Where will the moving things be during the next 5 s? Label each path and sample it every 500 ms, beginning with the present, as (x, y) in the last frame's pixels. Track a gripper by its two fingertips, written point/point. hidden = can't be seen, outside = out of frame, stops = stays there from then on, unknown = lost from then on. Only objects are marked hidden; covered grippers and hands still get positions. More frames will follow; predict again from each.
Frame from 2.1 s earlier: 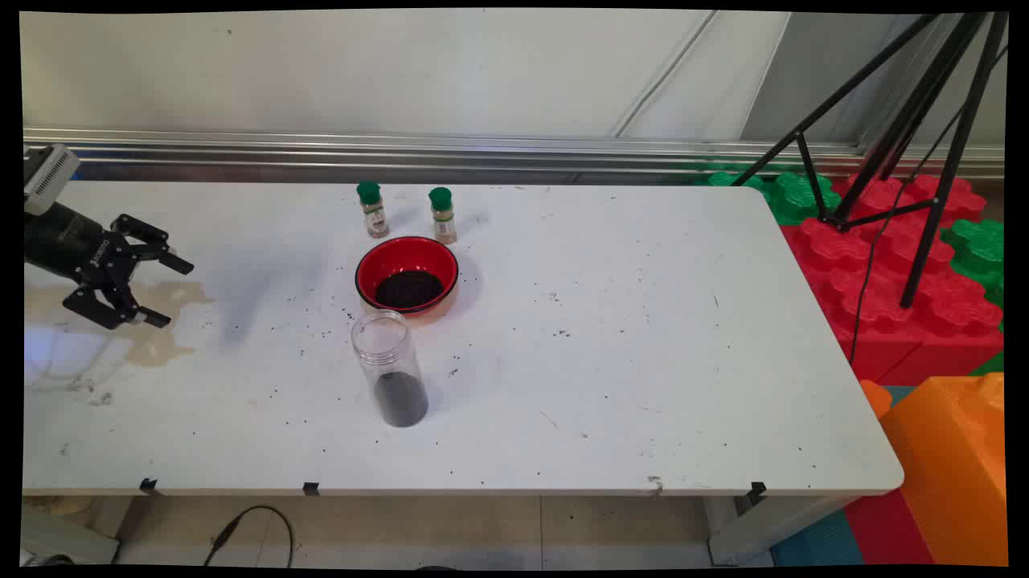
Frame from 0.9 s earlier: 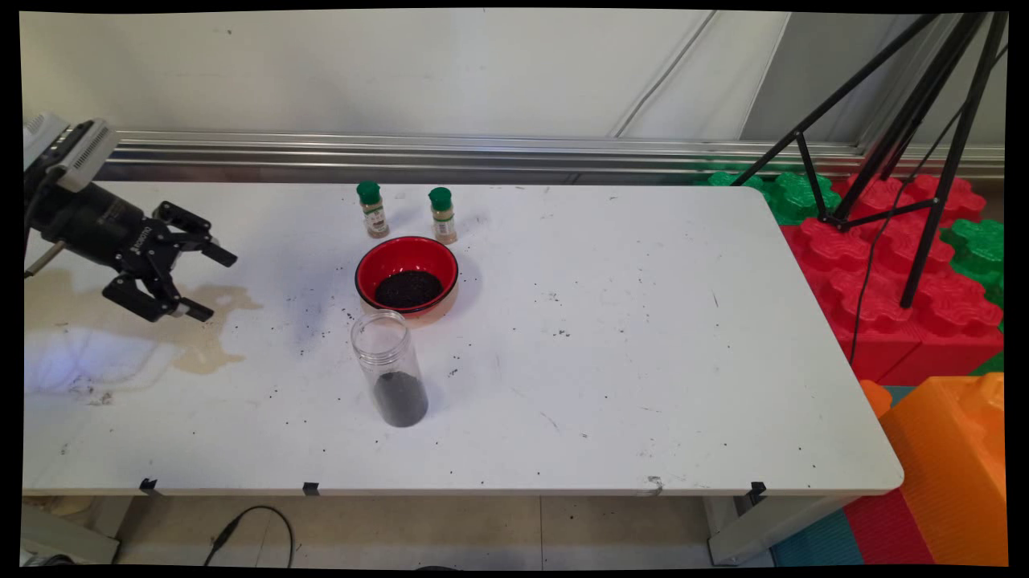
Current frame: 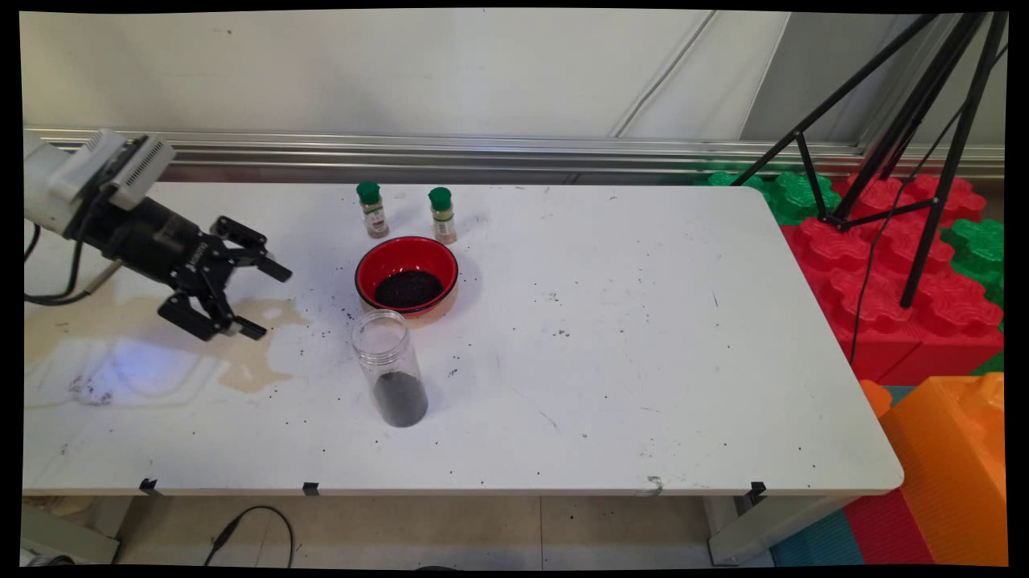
clear plastic jar: (391, 369) (391, 369) (391, 369) (391, 369) (391, 369) (398, 369) (405, 355) (413, 339) (420, 314) (426, 261) (432, 209)
black two-finger gripper: (289, 276)/(264, 334) (326, 296)/(300, 356) (360, 313)/(336, 374) (388, 325)/(367, 387) (410, 332)/(394, 392) (417, 340)/(406, 396) (425, 326)/(417, 378) (432, 311)/(429, 358) (439, 287)/(439, 329) (443, 239)/(447, 275) (448, 191)/(454, 221)

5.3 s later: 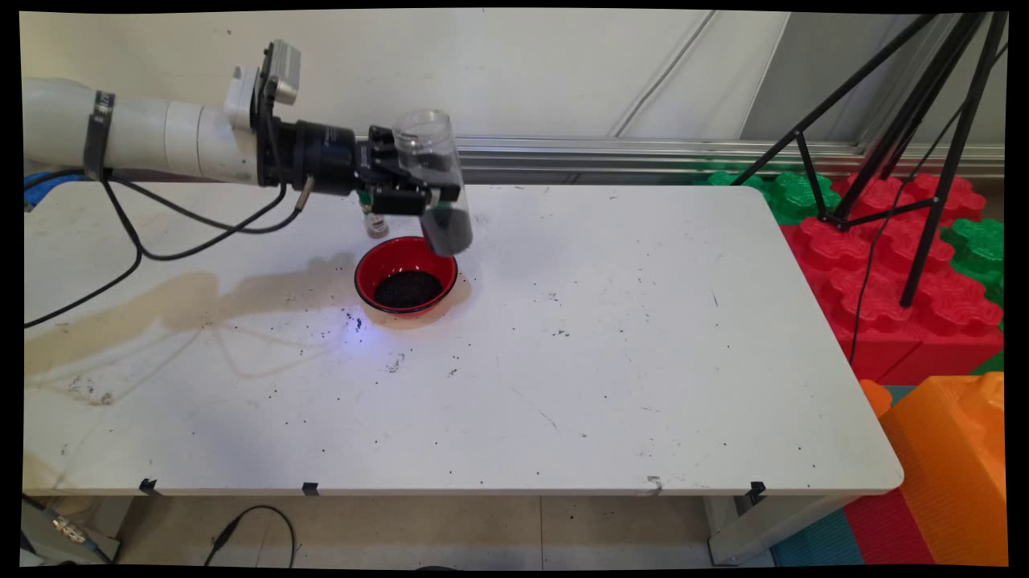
clear plastic jar: (436, 181) (428, 154) (418, 136) (411, 131) (405, 128) (401, 137) (392, 154) (389, 162) stops
black two-finger gripper: (450, 165)/(458, 193) (443, 138)/(452, 166) (432, 118)/(442, 148) (426, 116)/(435, 151) (421, 117)/(428, 156) (418, 123)/(423, 166) (413, 133)/(414, 177) (411, 144)/(410, 183) (411, 154)/(407, 187) (413, 158)/(408, 187) (418, 159)/(410, 186)

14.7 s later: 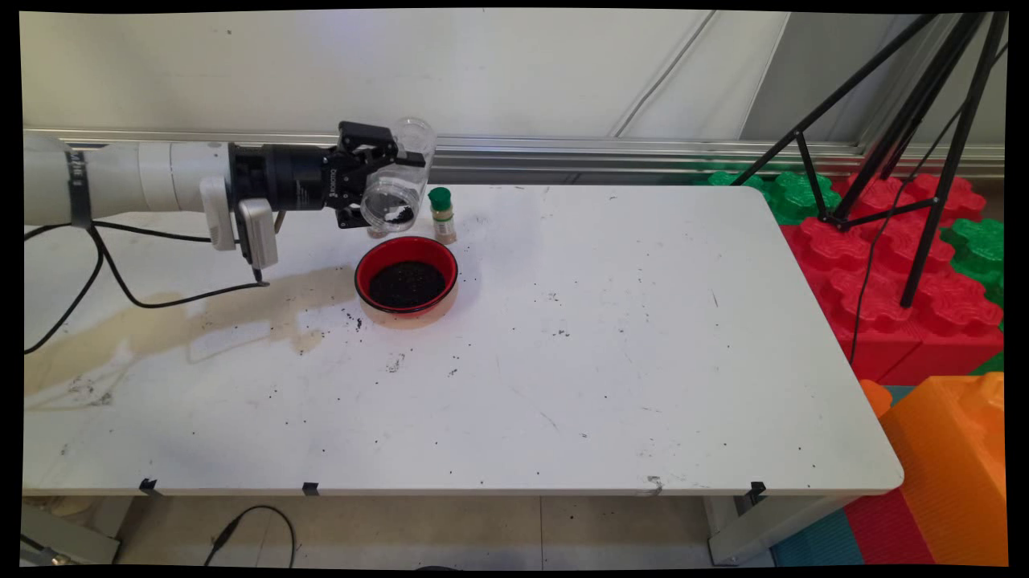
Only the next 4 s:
clear plastic jar: (399, 175) (398, 161) (397, 147) (398, 147) (402, 154) (406, 184) (404, 231) (399, 276) (393, 316)
black two-finger gripper: (424, 159)/(413, 210) (423, 142)/(418, 193) (422, 124)/(423, 176) (420, 127)/(424, 171) (420, 136)/(426, 170) (424, 165)/(430, 196) (422, 210)/(425, 243) (417, 254)/(418, 291) (412, 289)/(410, 330)

